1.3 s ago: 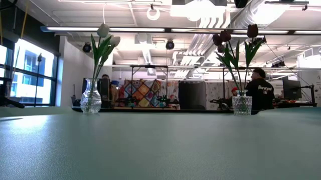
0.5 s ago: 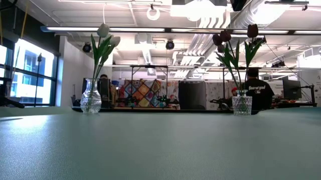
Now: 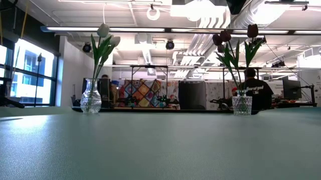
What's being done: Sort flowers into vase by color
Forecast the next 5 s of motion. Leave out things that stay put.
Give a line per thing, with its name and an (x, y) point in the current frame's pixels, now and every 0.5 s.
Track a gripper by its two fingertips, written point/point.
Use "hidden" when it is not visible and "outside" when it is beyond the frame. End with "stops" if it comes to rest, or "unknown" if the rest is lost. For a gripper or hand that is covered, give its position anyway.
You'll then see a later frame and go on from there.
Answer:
robot's right gripper: outside outside outside outside/(192, 7) (181, 3)/(185, 30) outside/(174, 26) outside/(177, 21) outside outside outside (226, 2)/(226, 2)

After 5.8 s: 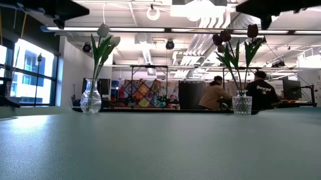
robot's left gripper: (91, 11)/(91, 11) (83, 28)/(83, 28) (78, 31)/(78, 31) (81, 38)/(81, 38) (82, 44)/(82, 44) stops
robot's right gripper: (235, 9)/(235, 9) (238, 30)/(238, 30) (246, 33)/(246, 33) (250, 37)/(250, 37) (248, 45)/(248, 45) (248, 48)/(248, 48) stops

